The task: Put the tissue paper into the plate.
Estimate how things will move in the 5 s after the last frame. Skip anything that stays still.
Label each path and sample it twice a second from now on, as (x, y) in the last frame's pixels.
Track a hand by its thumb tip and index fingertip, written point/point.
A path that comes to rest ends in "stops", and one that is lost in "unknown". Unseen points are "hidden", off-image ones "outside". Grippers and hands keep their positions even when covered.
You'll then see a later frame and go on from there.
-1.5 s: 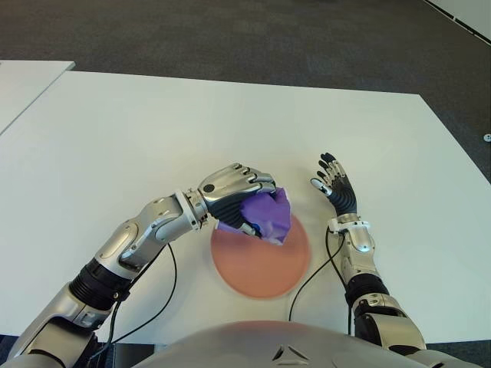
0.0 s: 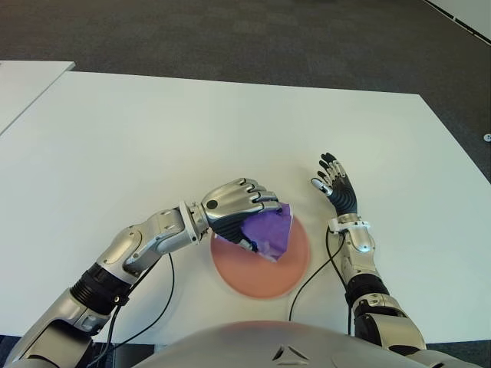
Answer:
purple tissue pack: (257, 228) (258, 229) (259, 231) (260, 231) (259, 232) (256, 236) stops
left robot hand: (255, 249)/(280, 209) (255, 252)/(283, 207) (255, 254)/(286, 206) (256, 255)/(288, 204) (257, 252)/(287, 198) (258, 251)/(285, 195) (255, 254)/(281, 201) (246, 222)/(266, 170) (237, 181)/(249, 130) (221, 151)/(218, 107) (207, 141)/(193, 109)

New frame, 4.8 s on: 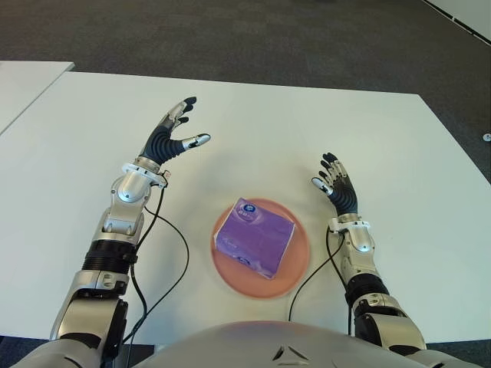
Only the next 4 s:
left robot hand: (209, 137)/(195, 100) (206, 147)/(189, 123) (211, 165)/(195, 144) (214, 173)/(197, 153) (211, 174)/(194, 155) (208, 174)/(190, 156) (208, 175)/(189, 157) (207, 176)/(187, 158) (205, 176)/(185, 159)

